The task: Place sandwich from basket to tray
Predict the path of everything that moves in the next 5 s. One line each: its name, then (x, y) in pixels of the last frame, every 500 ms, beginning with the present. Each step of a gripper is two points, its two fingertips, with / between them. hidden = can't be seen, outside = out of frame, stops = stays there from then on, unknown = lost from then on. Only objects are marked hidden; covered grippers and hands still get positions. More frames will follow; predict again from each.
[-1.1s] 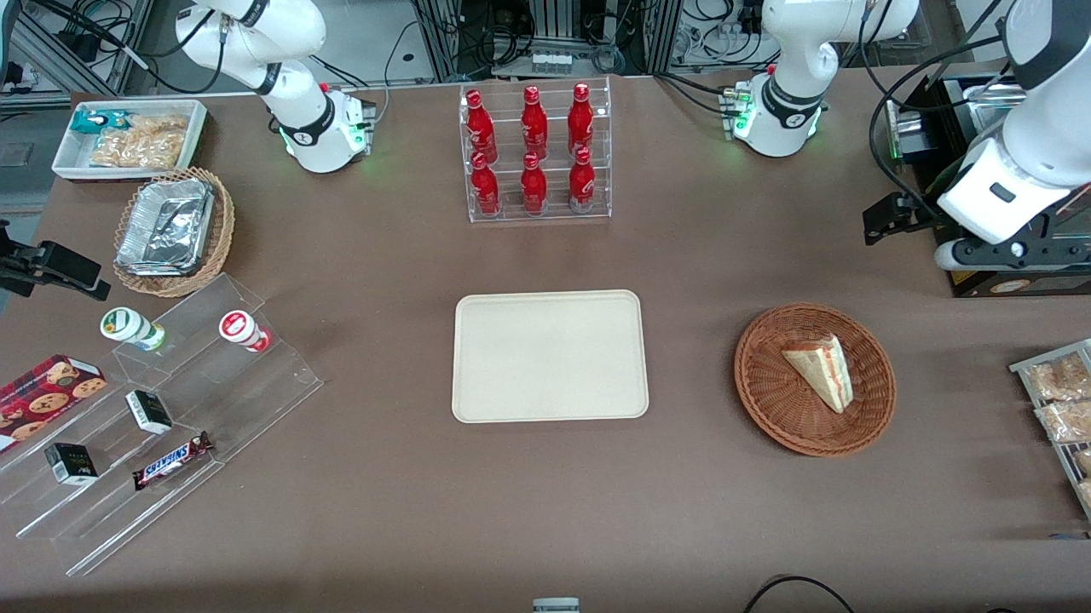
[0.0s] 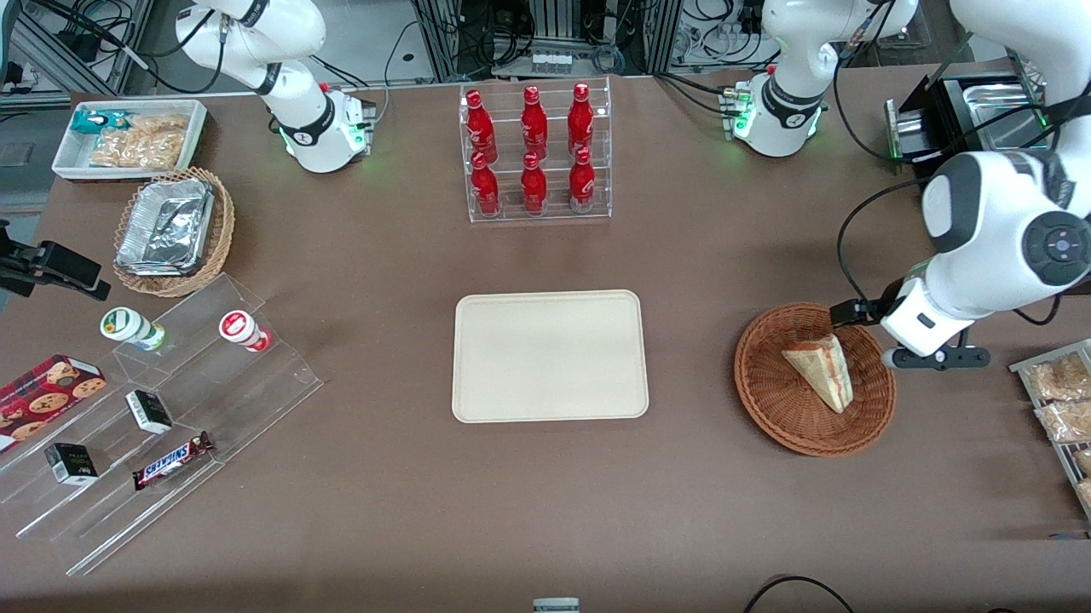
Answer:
triangular sandwich: (822, 370) (822, 370) (822, 370) (822, 370) (815, 373) (780, 373) (680, 366) (594, 359) (568, 359) (559, 362) (557, 363)
gripper: (838, 323)/(892, 321) (823, 339)/(869, 330) (824, 359)/(856, 331) (815, 369)/(841, 338) (814, 365)/(823, 354) (791, 352)/(798, 350) (678, 342)/(686, 341) (585, 336)/(592, 334) (555, 341)/(562, 340) (544, 349)/(570, 342) (578, 349)/(628, 337)

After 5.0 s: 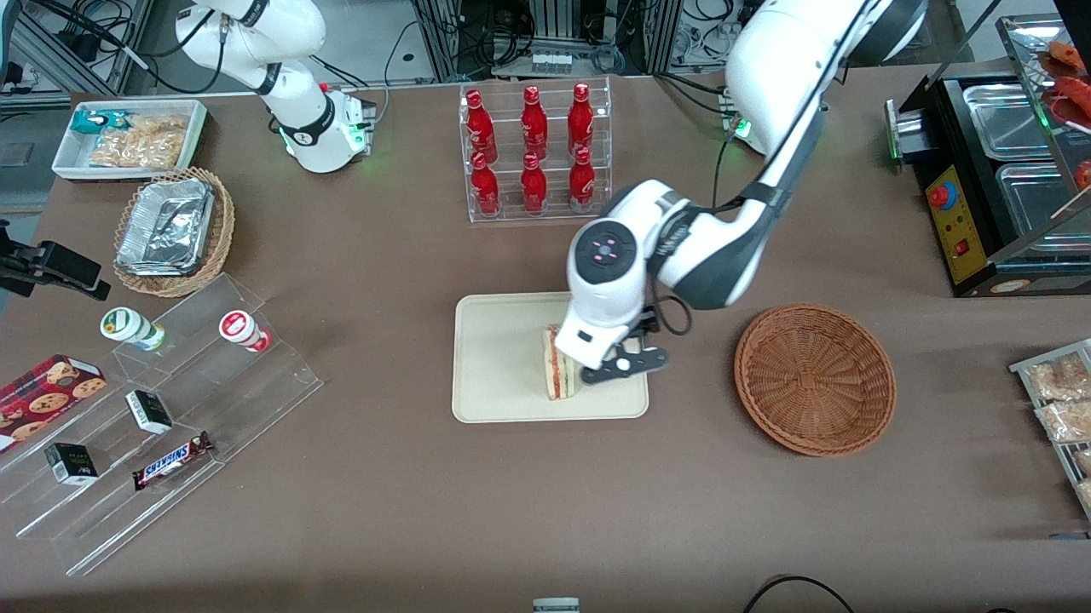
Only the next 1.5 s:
gripper: (585, 351)/(635, 338) (658, 356)/(710, 343) (741, 305)/(800, 300) (817, 264)/(881, 269)

